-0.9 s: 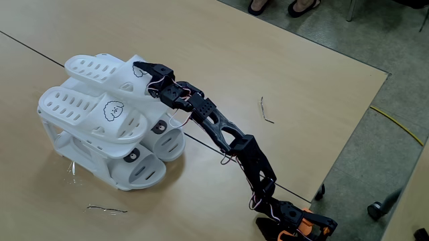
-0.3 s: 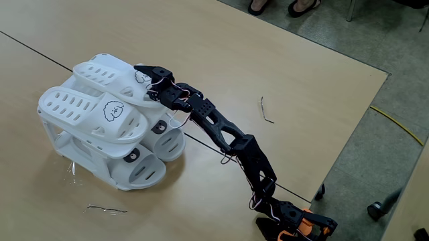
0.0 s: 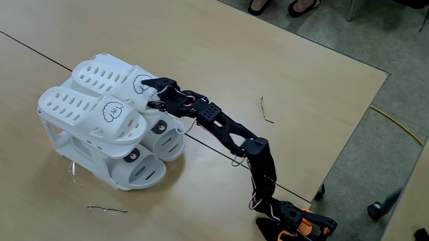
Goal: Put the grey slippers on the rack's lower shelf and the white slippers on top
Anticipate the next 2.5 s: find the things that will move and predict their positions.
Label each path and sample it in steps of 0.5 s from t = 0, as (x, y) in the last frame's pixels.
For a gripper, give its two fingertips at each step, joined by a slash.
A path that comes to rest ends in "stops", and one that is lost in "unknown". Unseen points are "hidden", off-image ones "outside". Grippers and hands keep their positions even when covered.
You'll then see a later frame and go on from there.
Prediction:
gripper: (143, 85)/(145, 98) (179, 81)/(179, 82) (219, 111)/(219, 111) (293, 142)/(293, 142) (310, 156)/(310, 156) (310, 156)/(310, 156)

